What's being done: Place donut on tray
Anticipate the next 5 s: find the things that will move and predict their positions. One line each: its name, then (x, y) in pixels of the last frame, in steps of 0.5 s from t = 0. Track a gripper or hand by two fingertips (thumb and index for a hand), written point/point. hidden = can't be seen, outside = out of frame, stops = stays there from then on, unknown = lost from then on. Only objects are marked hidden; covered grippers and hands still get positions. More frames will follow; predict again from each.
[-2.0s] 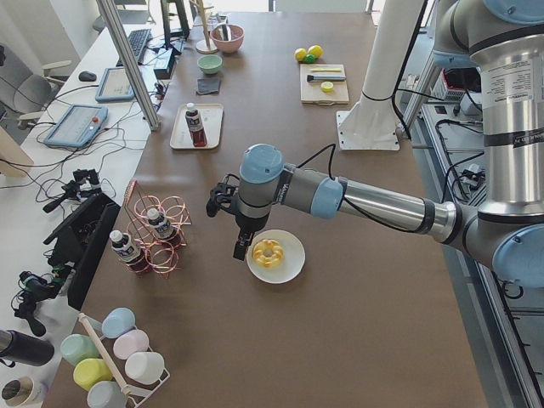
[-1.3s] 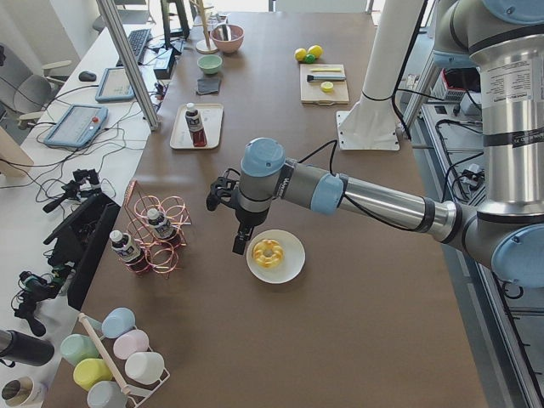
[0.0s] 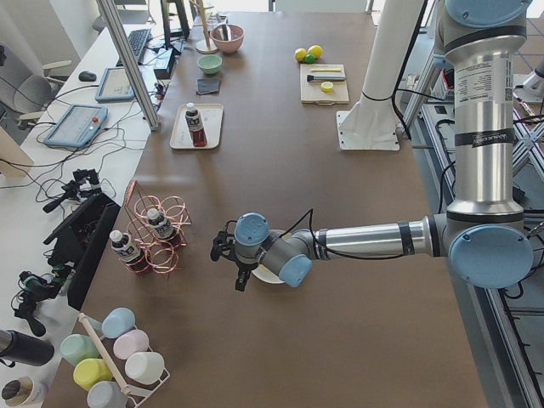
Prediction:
yellow glazed donut: hidden hidden hidden hidden hidden hidden hidden (249, 91) (251, 82) (254, 71) (254, 68)
round white plate: (275, 256) (274, 255) (272, 254) (270, 245) (265, 219) (261, 185) (258, 144) (254, 102) (255, 84) (257, 73) (257, 70)
green-handled stick: hidden hidden hidden hidden hidden (54, 29) (59, 27) (65, 26) (67, 28) (68, 30) (76, 24)
robot's left gripper: (241, 284)/(250, 259) (254, 292)/(261, 269) (262, 289)/(266, 275) (264, 278)/(264, 277) (262, 259)/(263, 258) (258, 206)/(259, 205) (255, 151)/(255, 150) (257, 111)/(257, 110) (263, 96)/(263, 95) (265, 84)/(264, 84) (266, 81)/(265, 80)
robot's right gripper: (272, 6)/(272, 1) (273, 6)/(272, 2) (273, 7)/(272, 2) (272, 6)/(271, 2) (271, 7)/(270, 2) (267, 11)/(267, 7) (263, 18)/(264, 14) (257, 28)/(259, 25) (254, 39)/(258, 36) (257, 47)/(262, 44) (260, 53)/(265, 50)

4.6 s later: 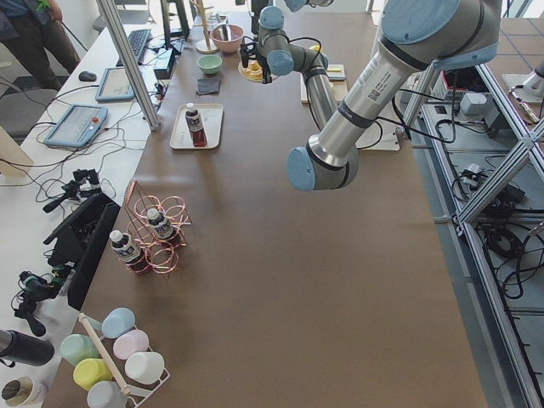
yellow glazed donut: (254, 70) (254, 68) (254, 67) (254, 66) (253, 67) (252, 69) (245, 73) (226, 88) (206, 102) (194, 112) (192, 116)
round white plate: (257, 71) (257, 70) (257, 68) (257, 67) (257, 68) (256, 69) (250, 74) (230, 88) (211, 102) (199, 113) (199, 118)
green-handled stick: (68, 31) (77, 23) (86, 15) (92, 10) hidden hidden hidden hidden hidden (90, 14) (86, 14)
hand on the left: outside outside outside (57, 40)/(56, 46) (59, 55)/(57, 62) (62, 66)/(60, 73) (68, 62)/(66, 68) (71, 58)/(69, 64) (74, 53)/(73, 59) (79, 41)/(79, 47) (87, 23)/(88, 29)
hand on the right: (54, 14)/(58, 21) outside outside outside outside outside outside outside outside outside (91, 8)/(95, 12)
robot's left gripper: (265, 83)/(265, 83) (265, 81)/(265, 80) (265, 80)/(265, 79) (265, 80)/(265, 78) (266, 85)/(264, 70) (266, 89)/(264, 70) (260, 101)/(261, 83) (253, 125)/(257, 108) (246, 149)/(253, 131) (244, 153)/(251, 134) (244, 155)/(251, 136)
robot's right gripper: (257, 48)/(262, 45) (260, 53)/(265, 50) (262, 55)/(265, 53) (264, 54)/(265, 54) (265, 54)/(265, 53) (264, 55)/(265, 55) (249, 66)/(249, 66) (224, 85)/(225, 85) (215, 102)/(216, 102) (213, 108)/(216, 108) (206, 102)/(220, 100)

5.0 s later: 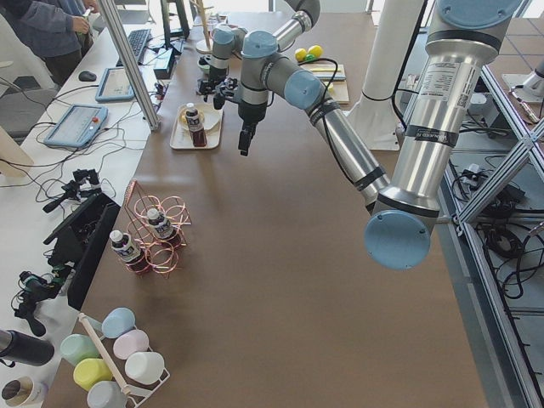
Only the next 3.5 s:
green-handled stick: (87, 13) (82, 23) (77, 32) (72, 42) (72, 44) (72, 45) (73, 42) (73, 40)
hand on the left: (88, 23)/(88, 29) (84, 28)/(84, 34) (81, 33)/(80, 39) (77, 38)/(75, 45) (73, 46)/(70, 52) (69, 52)/(66, 59) (64, 51)/(62, 59) (61, 51)/(60, 59)
hand on the right: (91, 8)/(95, 12) (91, 13)/(95, 18) (90, 19)/(95, 23) (90, 25)/(94, 29) stops
robot's left gripper: (244, 155)/(251, 136) (246, 159)/(252, 140) (246, 168)/(254, 148) (245, 174)/(252, 153) (246, 181)/(255, 160) (253, 200)/(263, 177) (255, 210)/(265, 186) (254, 220)/(266, 196)
robot's right gripper: (206, 104)/(220, 101) (212, 84)/(223, 79) (224, 58)/(231, 53) (240, 33)/(243, 29) (255, 16)/(256, 12) (268, 2)/outside outside outside

